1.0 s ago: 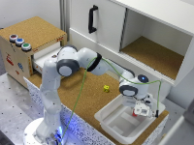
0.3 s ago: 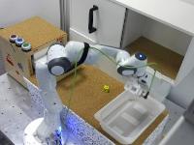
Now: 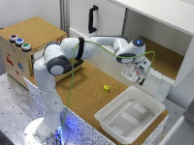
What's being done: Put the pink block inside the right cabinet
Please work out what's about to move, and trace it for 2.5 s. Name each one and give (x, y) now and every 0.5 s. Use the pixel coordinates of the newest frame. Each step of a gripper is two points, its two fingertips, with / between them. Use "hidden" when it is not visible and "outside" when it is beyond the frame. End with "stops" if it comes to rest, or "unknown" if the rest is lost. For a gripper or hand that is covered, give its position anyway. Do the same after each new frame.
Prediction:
pink block: (137, 73) (137, 59) (144, 57) (146, 59) (148, 60) (149, 62)
gripper: (139, 74)/(135, 72) (140, 58)/(137, 56) (148, 56)/(144, 54) (151, 58)/(147, 56) (151, 58)/(148, 56) (150, 58)/(141, 52)

